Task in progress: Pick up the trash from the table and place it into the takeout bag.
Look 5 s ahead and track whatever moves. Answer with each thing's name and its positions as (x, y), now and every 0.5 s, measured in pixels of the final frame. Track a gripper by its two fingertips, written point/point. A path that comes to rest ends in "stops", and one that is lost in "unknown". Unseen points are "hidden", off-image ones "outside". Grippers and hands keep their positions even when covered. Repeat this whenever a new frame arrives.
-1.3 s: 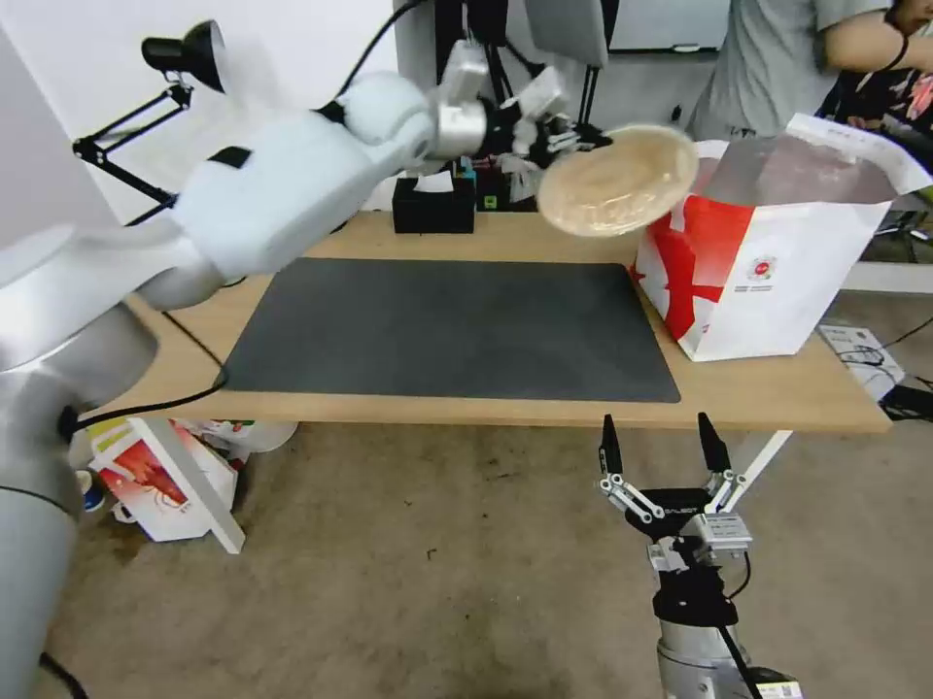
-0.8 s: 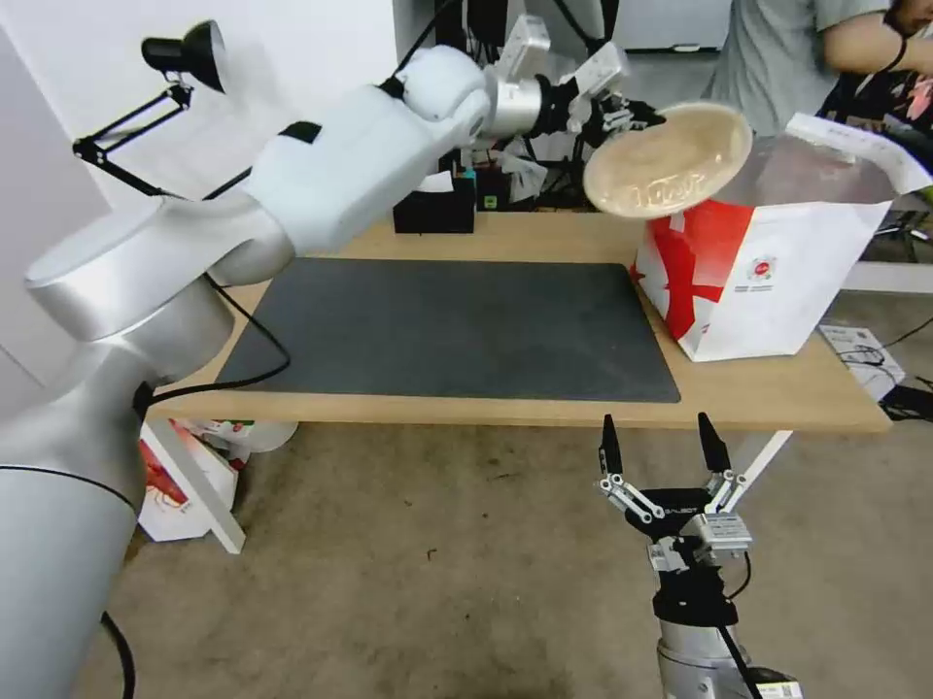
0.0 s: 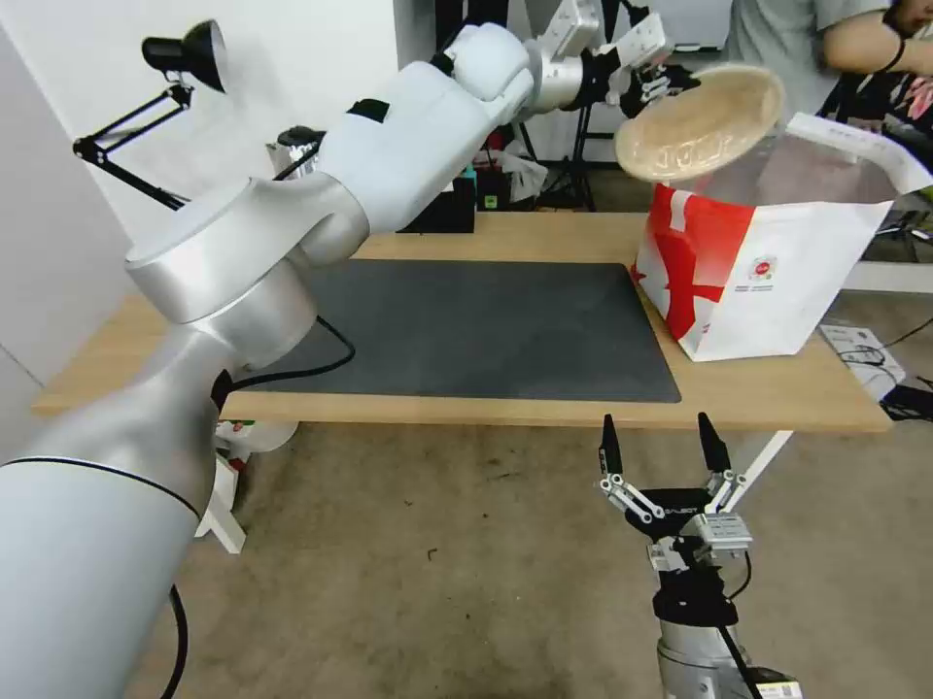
beige disposable bowl: (700, 122) (709, 100) (729, 133) (737, 158) hidden hidden hidden hidden hidden hidden hidden
robot's left gripper: (695, 80)/(695, 80) (702, 61)/(702, 61) (722, 92)/(722, 92) (715, 86)/(723, 110) (698, 63)/(719, 124) outside/(724, 73) (631, 54)/(670, 110) (612, 114)/(655, 154) (551, 131)/(595, 162) (483, 117)/(534, 140) (398, 123)/(455, 141)

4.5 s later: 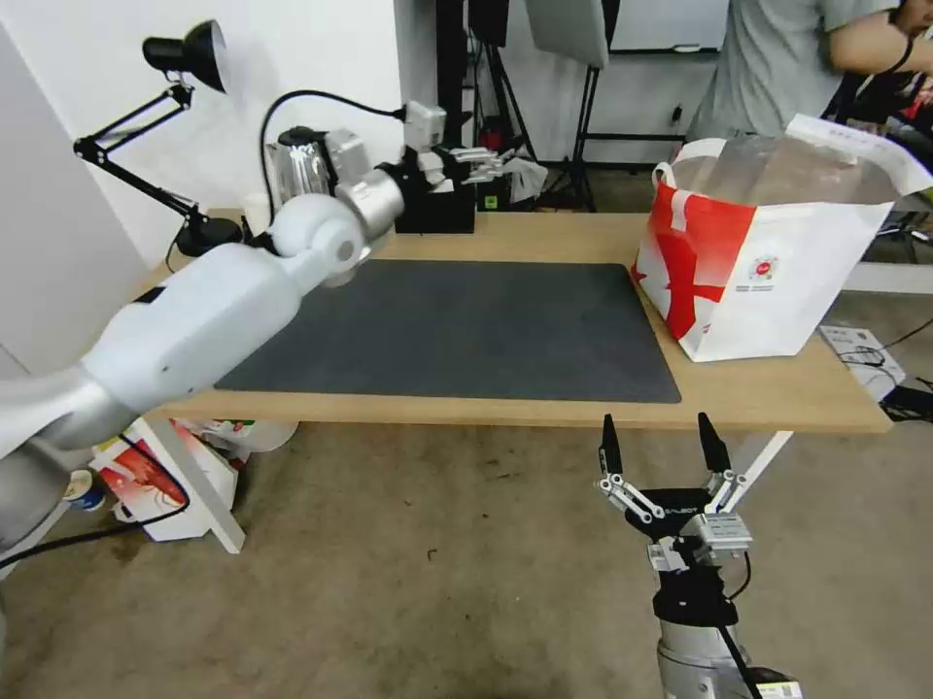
robot's left gripper: (483, 117)/(534, 140) (398, 123)/(455, 141) (308, 152)/(372, 165) (252, 183)/(321, 193) (211, 240)/(285, 239) (194, 286)/(272, 280) (181, 306)/(262, 298) (181, 354)/(268, 353) (169, 369)/(258, 369) (169, 387)/(260, 389) (180, 401)/(270, 405)

